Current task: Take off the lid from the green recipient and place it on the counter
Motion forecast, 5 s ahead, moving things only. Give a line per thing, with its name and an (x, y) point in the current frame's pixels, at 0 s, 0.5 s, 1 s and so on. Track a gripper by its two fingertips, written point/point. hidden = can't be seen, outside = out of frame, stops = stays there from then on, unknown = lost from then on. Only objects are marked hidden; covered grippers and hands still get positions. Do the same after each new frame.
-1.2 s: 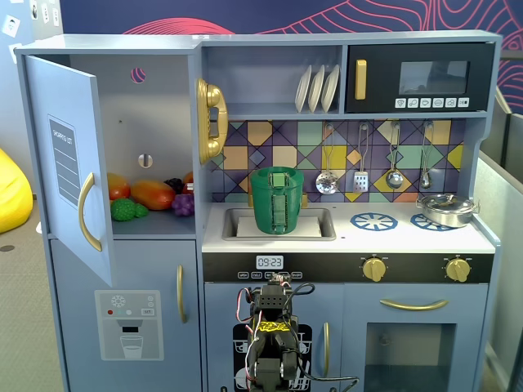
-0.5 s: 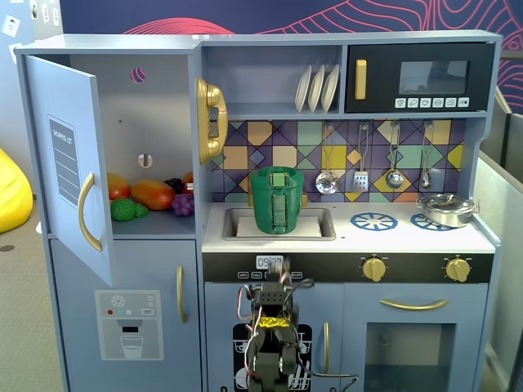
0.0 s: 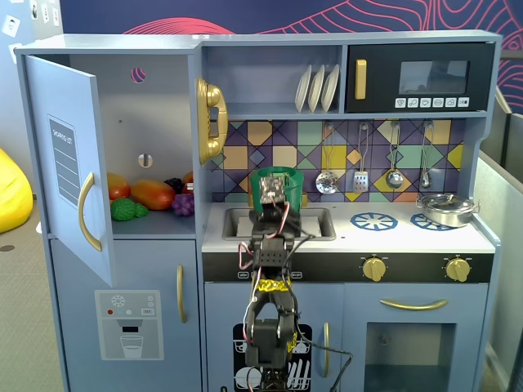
green lid: (277, 177) (277, 177) (277, 177) (277, 177) (282, 164) (330, 168) (364, 195) (369, 225) stops
black robot gripper: (269, 203)/(279, 203) (268, 181)/(284, 180) (268, 175)/(288, 174) (270, 177)/(288, 177) (275, 166)/(290, 166) (317, 171)/(332, 173) (348, 195)/(362, 199) (354, 223)/(369, 226) (342, 220)/(360, 224) (295, 226)/(309, 231) (280, 283)/(289, 284)

